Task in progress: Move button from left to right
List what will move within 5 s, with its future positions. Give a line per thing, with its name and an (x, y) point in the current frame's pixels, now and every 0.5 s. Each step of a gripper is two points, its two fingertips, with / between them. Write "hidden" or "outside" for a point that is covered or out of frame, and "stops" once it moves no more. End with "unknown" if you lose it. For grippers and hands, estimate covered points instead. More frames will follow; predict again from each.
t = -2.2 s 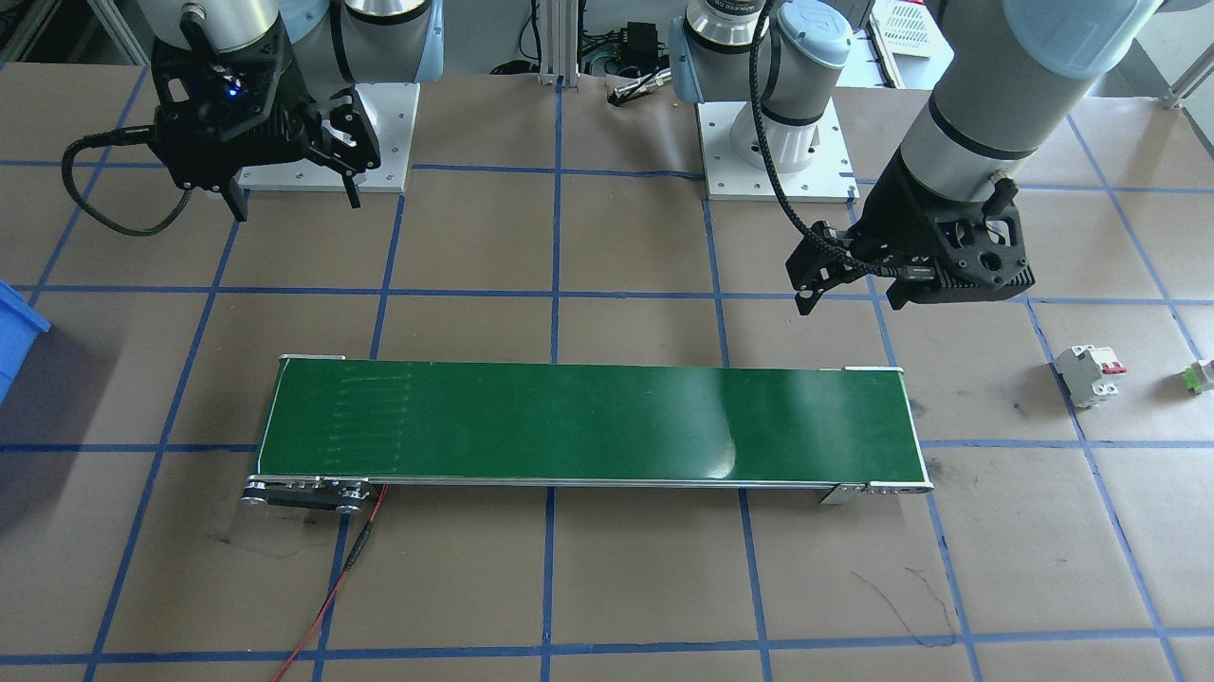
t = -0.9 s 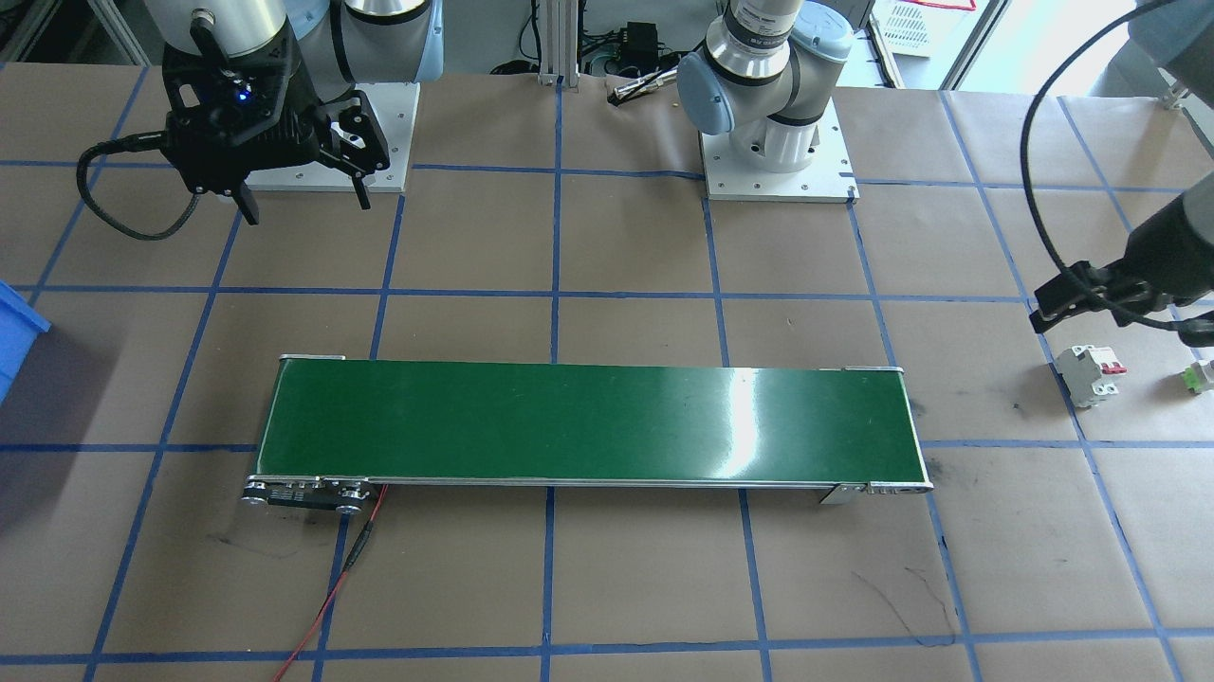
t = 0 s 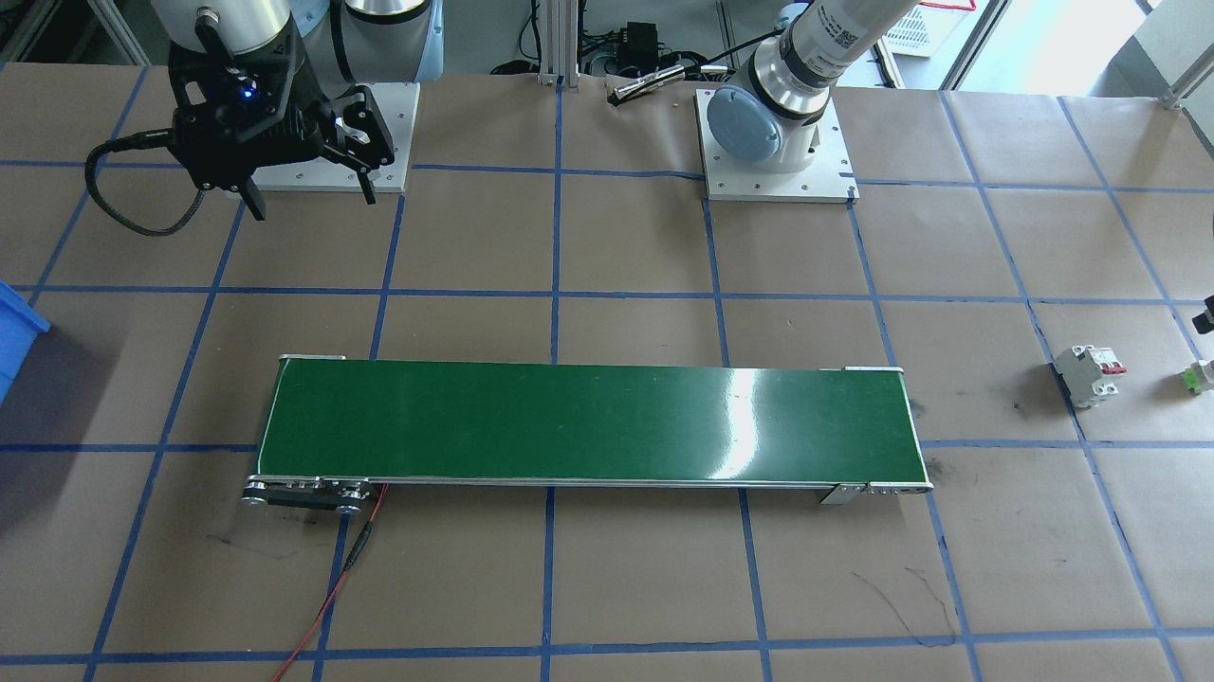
green push button: (1197, 377) (1197, 377) (1197, 377) (1197, 377) (1197, 377) hidden hidden hidden hidden (910, 400) (887, 407)
robot's left gripper: outside/(1200, 327) outside outside/(1195, 362) outside/(1181, 366) (1207, 370)/(1185, 369) (1203, 363)/(1203, 363) outside outside (1047, 303)/(1047, 303) (932, 361)/(932, 361) (861, 395)/(861, 395)

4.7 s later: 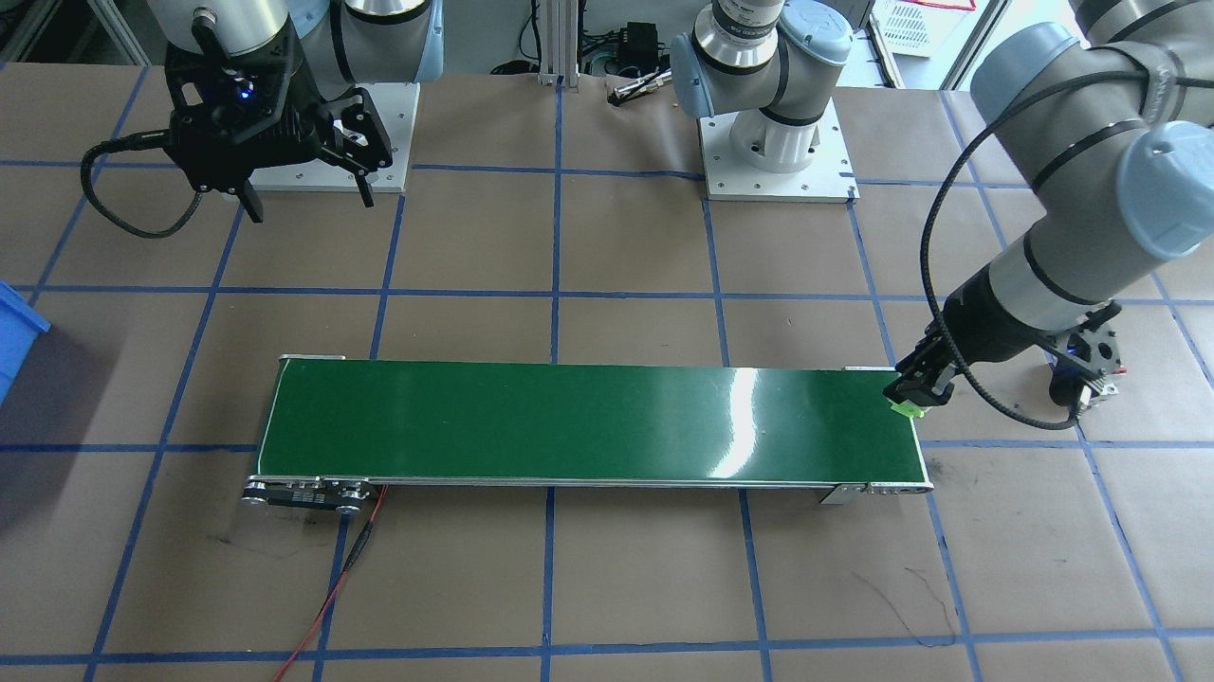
green push button: (910, 400) (873, 411) (851, 419) (843, 422) (808, 424) (768, 424) (724, 423) (677, 422) (628, 420) (579, 419) (524, 417)
robot's left gripper: (898, 384)/(898, 384) (850, 401)/(850, 401) (841, 411)/(841, 411) (843, 392)/(833, 443) (832, 386)/(816, 449) (812, 366)/(788, 428) (854, 357)/(794, 390) (873, 331)/(793, 336) (891, 285)/(804, 284) (880, 269)/(790, 265) (871, 256)/(777, 250)
robot's right gripper: (366, 201)/(263, 215) (366, 201)/(264, 215) (366, 201)/(263, 215) (365, 201)/(262, 214) (364, 201)/(261, 214) (362, 201)/(259, 214) (360, 224)/(259, 234) (380, 323)/(291, 325) (413, 381)/(334, 379) (417, 389)/(348, 380) (422, 390)/(358, 376)

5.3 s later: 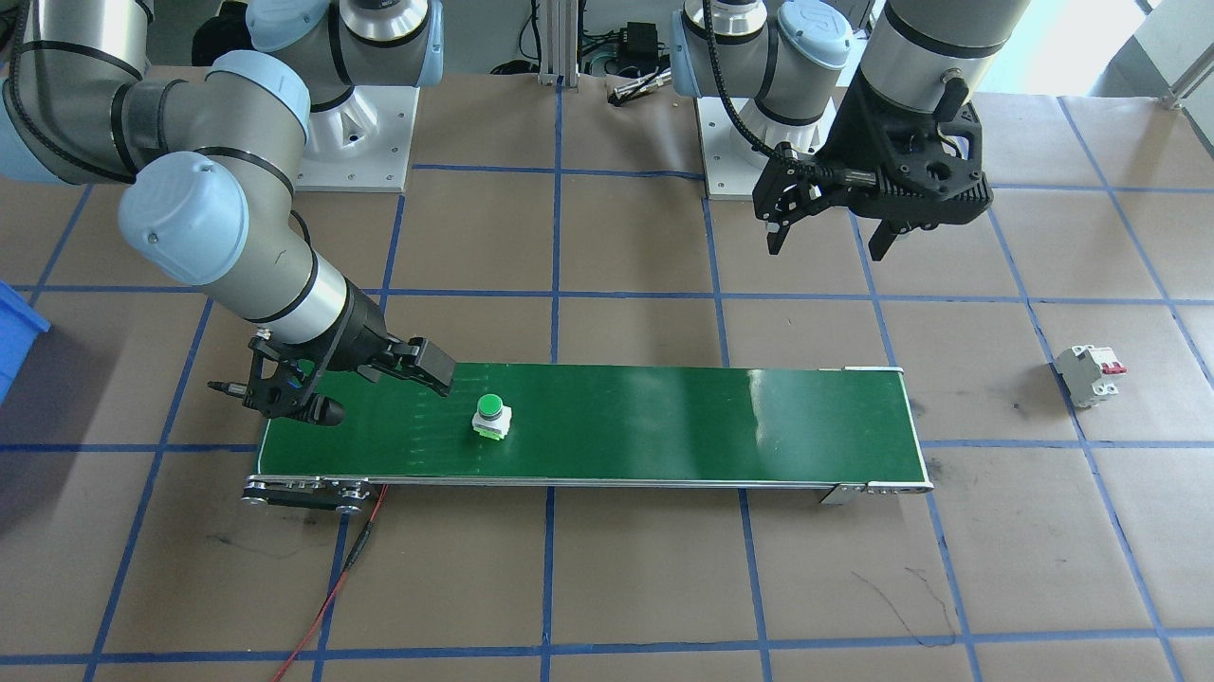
green push button: (491, 417) (444, 417) (397, 417) (325, 407) hidden hidden hidden hidden hidden hidden hidden
robot's right gripper: (445, 388)/(380, 375) (459, 404)/(405, 391) (401, 420)/(398, 420) (354, 421)/(354, 421) (180, 367)/(180, 367) outside outside outside outside outside outside

